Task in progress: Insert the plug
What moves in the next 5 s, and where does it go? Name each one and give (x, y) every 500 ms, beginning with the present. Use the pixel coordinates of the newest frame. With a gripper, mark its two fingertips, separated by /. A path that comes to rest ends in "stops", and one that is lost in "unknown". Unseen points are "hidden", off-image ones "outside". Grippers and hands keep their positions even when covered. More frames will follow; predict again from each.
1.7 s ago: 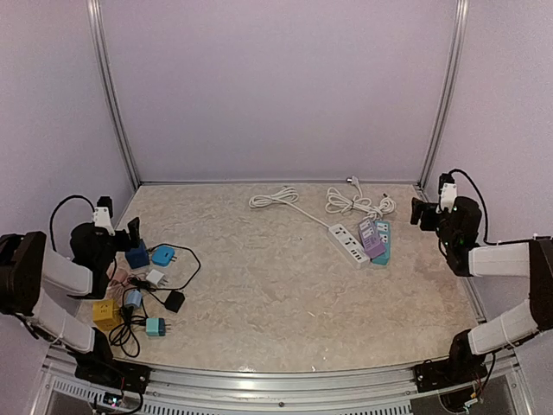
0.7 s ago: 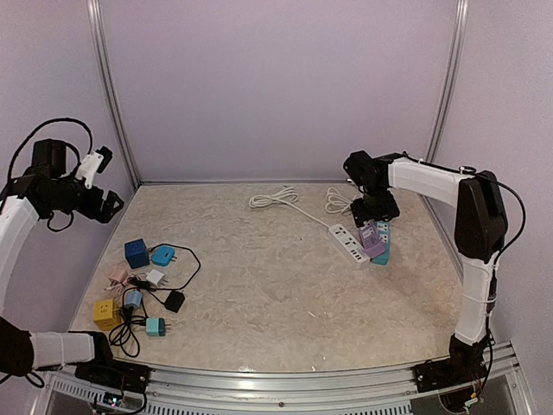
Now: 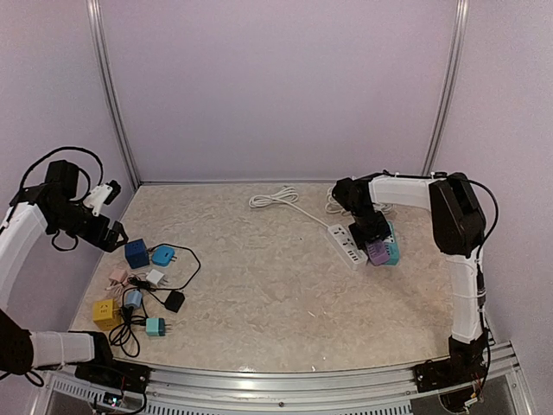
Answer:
purple power strip: (373, 245) (353, 194) (322, 180) (267, 303) (286, 315) stops
dark blue cube socket plug: (137, 253) (137, 253) (137, 253) (137, 253) (137, 253) (137, 253) (139, 246) (143, 232) (148, 217) (163, 243) (176, 241)
robot's left gripper: (101, 227)/(127, 240) (99, 225)/(125, 239) (96, 224)/(122, 237) (95, 226)/(120, 240) (104, 248)/(127, 263) (118, 237)/(127, 265) (129, 244)/(134, 268) (135, 248)/(138, 261) (138, 216)/(144, 231) (162, 231)/(161, 255) (176, 236)/(176, 256)
robot's right gripper: (366, 246)/(383, 239) (374, 219)/(388, 214) (302, 169)/(316, 159) (265, 314)/(264, 297) (283, 328)/(281, 295) (277, 308)/(278, 269) (274, 307)/(276, 268) (273, 309)/(276, 271) (269, 276)/(279, 235) (257, 286)/(249, 239) (231, 278)/(219, 234)

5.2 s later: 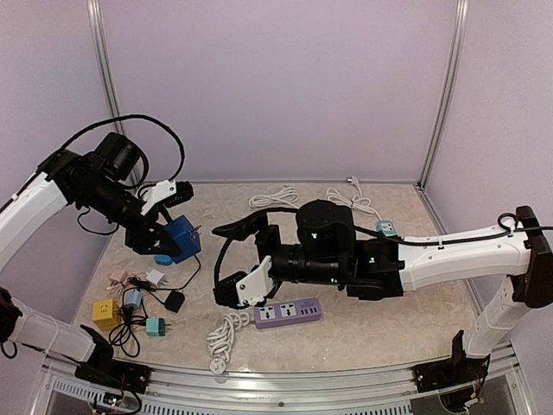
dark blue cube socket plug: (181, 239) (183, 215) (185, 191) (188, 178) (191, 181) (191, 191) (189, 211) (188, 219) (188, 217) (193, 199) (208, 148)
robot's left gripper: (176, 232)/(178, 251) (173, 185)/(186, 188) (179, 179)/(190, 179) (183, 183)/(194, 183) (185, 186)/(195, 187) (178, 188)/(191, 200) (178, 196)/(180, 221) (186, 209)/(184, 236) (184, 207)/(183, 234) (179, 178)/(182, 222) (134, 147)/(141, 190)
robot's right gripper: (226, 280)/(216, 230) (194, 234)/(217, 183) (183, 205)/(212, 164) (188, 197)/(208, 170) (192, 199)/(210, 174) (203, 226)/(224, 184) (212, 220)/(217, 179) (197, 241)/(199, 203) (194, 238)/(195, 215) (197, 229)/(201, 206) (207, 169)/(214, 143)

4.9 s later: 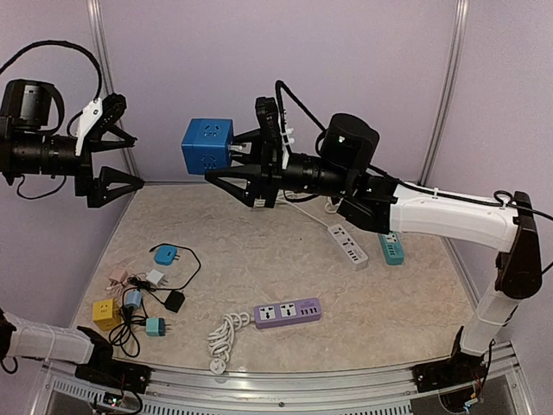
dark blue cube socket plug: (208, 147) (207, 151) (205, 154) (201, 155) (203, 181) (204, 191) (204, 197) (202, 197) (181, 245) (186, 252) (187, 253)
robot's left gripper: (134, 142)/(143, 183) (161, 117)/(164, 170) (191, 133)/(192, 174) (196, 140)/(195, 169) (193, 163)/(198, 191) (200, 183)/(204, 210) (199, 183)/(203, 209) (197, 183)/(202, 210) (180, 236)/(167, 260) (192, 246)/(178, 261) (192, 245)/(178, 260)
robot's right gripper: (207, 174)/(214, 149) (204, 179)/(207, 149) (203, 185)/(204, 153) (200, 187)/(201, 155) (229, 206)/(237, 159) (220, 210)/(223, 164) (213, 211)/(214, 176) (211, 209)/(211, 182) (219, 226)/(218, 185) (192, 261)/(188, 217) (189, 266)/(187, 235)

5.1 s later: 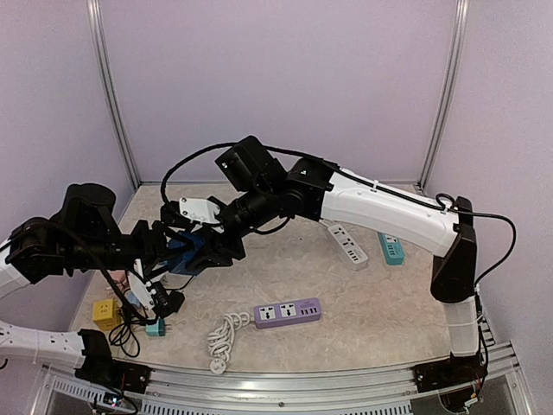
dark blue cube socket plug: (187, 253) (207, 243) (214, 178) (210, 170) (207, 175) (215, 196) (219, 204) (219, 205) (237, 213) (270, 229) (279, 281)
robot's left gripper: (191, 246)/(178, 261) (188, 218)/(175, 257) (188, 162)/(193, 206) (197, 157)/(197, 189) (201, 161)/(200, 185) (203, 181)/(205, 210) (209, 191)/(211, 220) (209, 190)/(211, 220) (198, 171)/(207, 215) (105, 190)/(134, 205) (96, 238)/(126, 247)
robot's right gripper: (190, 264)/(187, 239) (207, 253)/(209, 230) (214, 176)/(226, 156) (209, 179)/(215, 158) (208, 180)/(212, 156) (217, 195)/(232, 152) (223, 229)/(228, 184) (213, 213)/(218, 182) (213, 206)/(223, 184) (260, 223)/(282, 215) (265, 277)/(290, 273)

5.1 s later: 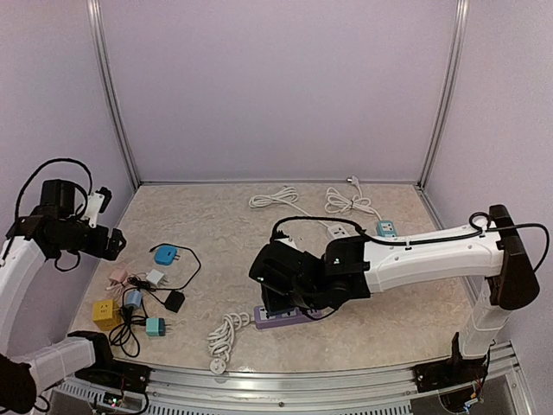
purple power strip: (288, 313) (288, 313) (288, 313) (289, 312) (289, 311) (294, 312) (300, 314) stops
dark blue cube socket plug: (280, 297) (288, 303) (287, 301) (289, 299) (288, 298) (293, 299) (299, 300) (305, 303) stops
robot's left gripper: (94, 233)/(124, 243) (96, 234)/(126, 244) (97, 232)/(127, 242) (97, 231)/(127, 242) (98, 231)/(127, 242) (97, 232)/(126, 242) (97, 231)/(126, 242) (97, 232)/(127, 243) (98, 233)/(127, 243) (99, 235)/(128, 246) (101, 240)/(126, 256)
robot's right gripper: (266, 289)/(290, 285) (276, 296)/(300, 292) (274, 293)/(297, 289) (277, 293)/(301, 288) (279, 296)/(302, 291) (278, 293)/(301, 286) (289, 296)/(311, 288) (292, 300)/(314, 292) (293, 304)/(315, 296) (275, 309)/(312, 287) (299, 226)/(337, 215)

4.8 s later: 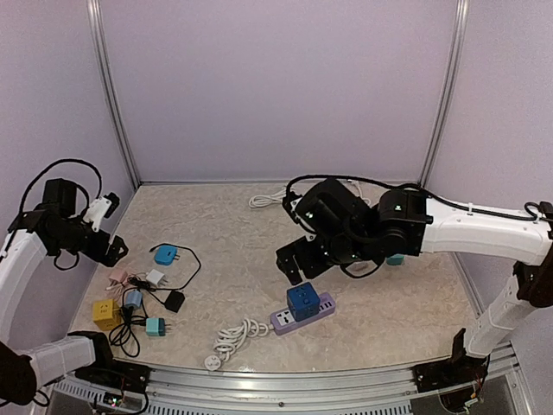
black power adapter: (175, 301) (175, 301) (175, 301) (175, 301) (175, 301) (175, 301) (175, 301) (178, 299) (184, 287) (187, 265) (190, 255)
teal charger plug: (156, 327) (156, 327) (156, 327) (156, 327) (156, 327) (156, 327) (156, 327) (156, 327) (158, 329) (164, 329) (168, 329)
robot's left gripper: (99, 236)/(126, 251) (119, 247)/(138, 267) (130, 245)/(145, 261) (154, 273)/(156, 298) (162, 285)/(163, 310) (172, 279)/(170, 307) (177, 289)/(170, 315) (177, 293)/(172, 307) (184, 277)/(181, 293) (186, 230)/(185, 244) (192, 249)/(182, 267)
robot's right gripper: (279, 264)/(317, 244) (301, 225)/(336, 215) (297, 238)/(331, 225) (294, 244)/(327, 231) (291, 245)/(324, 233) (290, 247)/(323, 235) (289, 250)/(322, 238) (290, 252)/(323, 240) (290, 252)/(323, 240) (278, 215)/(302, 183) (233, 276)/(218, 220)

